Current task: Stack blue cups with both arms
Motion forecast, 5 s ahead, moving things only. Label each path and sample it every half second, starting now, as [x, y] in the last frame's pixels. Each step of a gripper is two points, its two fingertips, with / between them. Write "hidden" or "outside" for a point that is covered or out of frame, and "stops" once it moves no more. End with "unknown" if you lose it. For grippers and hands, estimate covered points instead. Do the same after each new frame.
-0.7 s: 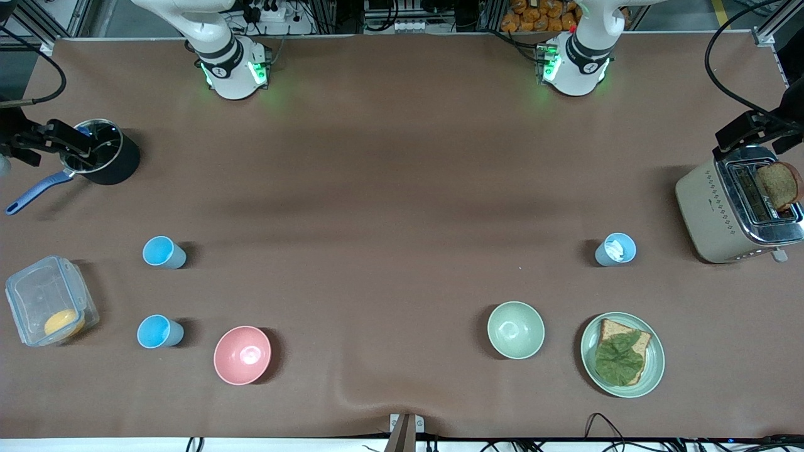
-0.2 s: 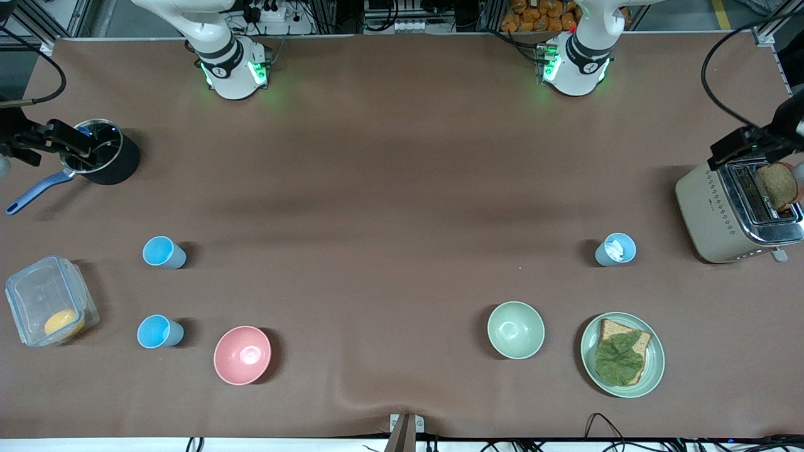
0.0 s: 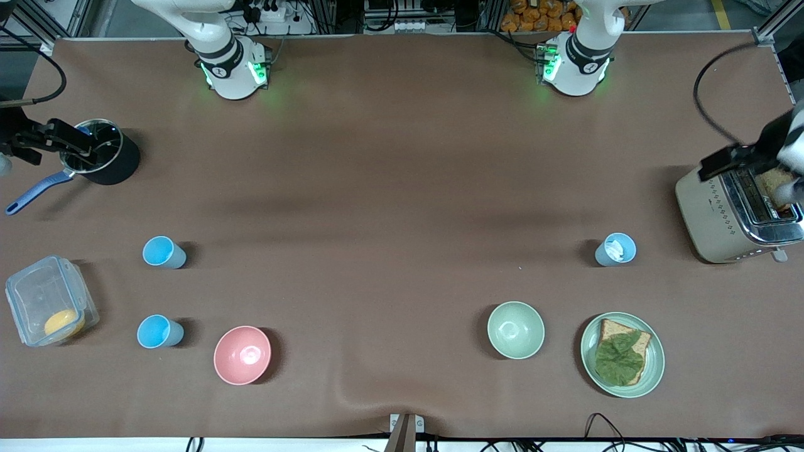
blue cup with white contents: [616, 250] [616, 250] [616, 250] [616, 250] [614, 250] [605, 252] [523, 245] [426, 221] [408, 219] stops
empty blue cup: [165, 252] [165, 252] [165, 252] [165, 252] [165, 252] [165, 252] [165, 252] [165, 252] [175, 245] [187, 236] [207, 227]
robot's left gripper: [701, 179]/[750, 172] [655, 234]/[694, 227] [631, 239]/[666, 234] [622, 246]/[652, 242] [620, 248]/[637, 246] [615, 251]/[616, 251] [533, 241]/[534, 241] [430, 210]/[431, 210] [412, 216]/[413, 214] [405, 233]/[421, 220] [460, 246]/[489, 221]
robot's right gripper: [43, 160]/[94, 160] [56, 142]/[104, 142] [71, 153]/[111, 157] [93, 211]/[129, 216] [117, 232]/[150, 237] [115, 243]/[148, 247] [122, 245]/[155, 249] [128, 249]/[160, 253] [148, 249]/[159, 251] [150, 246]/[151, 246] [199, 232]/[201, 232]

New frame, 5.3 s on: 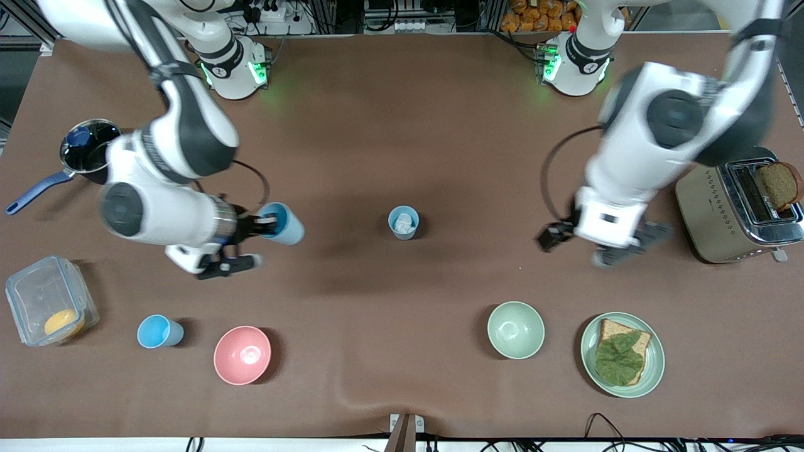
empty blue cup: [280, 223] [371, 225] [395, 222] [401, 215] stops
robot's left gripper: [544, 248]/[581, 230] [645, 250]/[688, 243] [673, 224]/[722, 218] [678, 205]/[727, 199] [692, 194]/[743, 189] [683, 192]/[734, 187] [676, 192]/[726, 187] [685, 189]/[735, 184] [693, 179]/[743, 172] [692, 171]/[742, 163] [689, 169]/[739, 161]
robot's right gripper: [269, 230]/[270, 230] [360, 230]/[362, 230] [377, 226]/[378, 226] [385, 219]/[387, 219] [386, 220]/[388, 219] [389, 219]/[391, 219] [376, 225]/[400, 223] [326, 222]/[366, 222] [208, 246]/[252, 240] [152, 193]/[200, 191] [91, 172]/[140, 170]

